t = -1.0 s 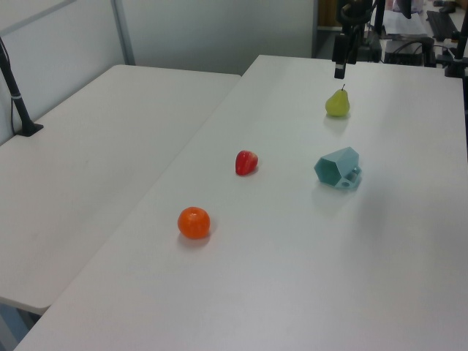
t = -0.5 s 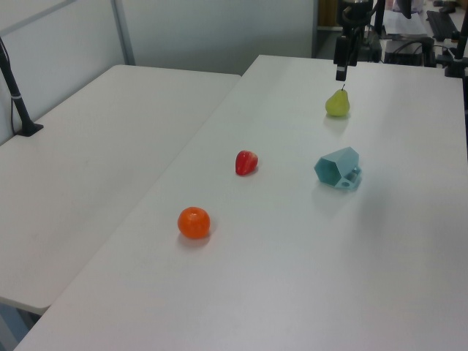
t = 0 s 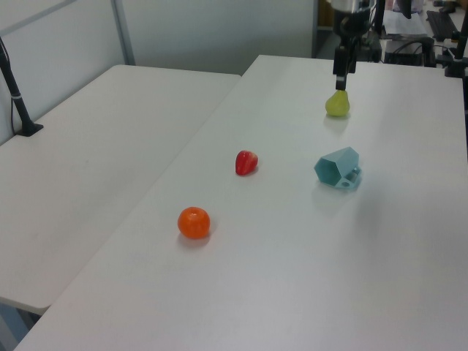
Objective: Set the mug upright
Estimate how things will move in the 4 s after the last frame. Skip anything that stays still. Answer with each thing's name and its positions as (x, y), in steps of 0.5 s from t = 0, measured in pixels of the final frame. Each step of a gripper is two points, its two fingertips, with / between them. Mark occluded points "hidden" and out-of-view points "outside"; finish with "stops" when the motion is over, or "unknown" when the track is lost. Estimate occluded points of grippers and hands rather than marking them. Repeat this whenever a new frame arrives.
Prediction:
teal faceted mug: (338, 168) (338, 168) (338, 168) (338, 168) (342, 164) (341, 153) (334, 151) (313, 164) (310, 178)
robot gripper: (340, 89)/(351, 72) (331, 129)/(342, 105) (329, 166)/(338, 139) (333, 174)/(342, 147) (336, 159)/(338, 153) (334, 147)/(336, 142) (328, 142)/(330, 136) (312, 153)/(313, 147) (308, 164)/(309, 159)

